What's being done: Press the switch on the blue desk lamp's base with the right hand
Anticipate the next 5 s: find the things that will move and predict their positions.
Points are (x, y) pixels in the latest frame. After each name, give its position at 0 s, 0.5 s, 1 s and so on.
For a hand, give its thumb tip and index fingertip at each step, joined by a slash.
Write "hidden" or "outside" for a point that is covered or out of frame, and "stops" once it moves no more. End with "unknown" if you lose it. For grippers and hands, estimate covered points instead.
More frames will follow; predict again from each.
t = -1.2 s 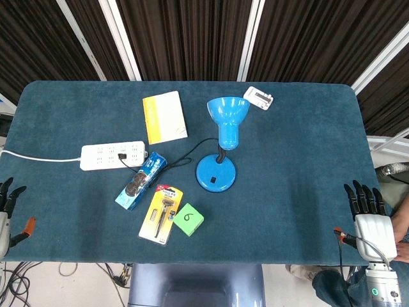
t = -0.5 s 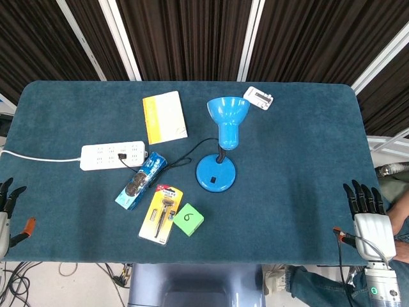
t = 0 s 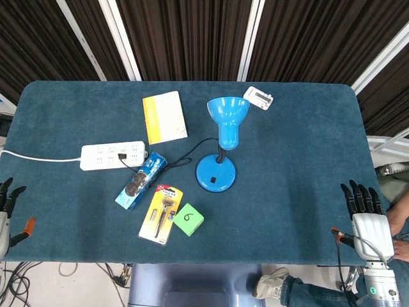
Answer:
left robot hand: (33, 218)/(25, 187) (31, 216)/(23, 185) (29, 216)/(21, 185) (27, 216)/(19, 185) (25, 216)/(17, 185) stops
right robot hand: (333, 228)/(342, 185) (319, 230)/(320, 187) (287, 206)/(277, 178) (256, 201)/(242, 180) (239, 201)/(226, 181) (230, 199)/(218, 177) (227, 200)/(213, 178) stops

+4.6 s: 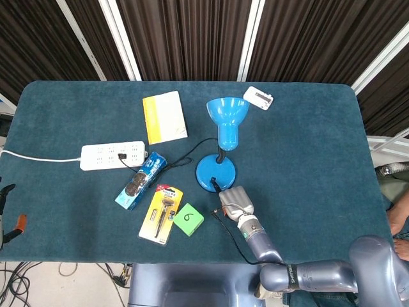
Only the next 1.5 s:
right robot hand: (226, 205)/(213, 180) (226, 201)/(212, 179) (258, 206)/(252, 173) (313, 232)/(315, 189)

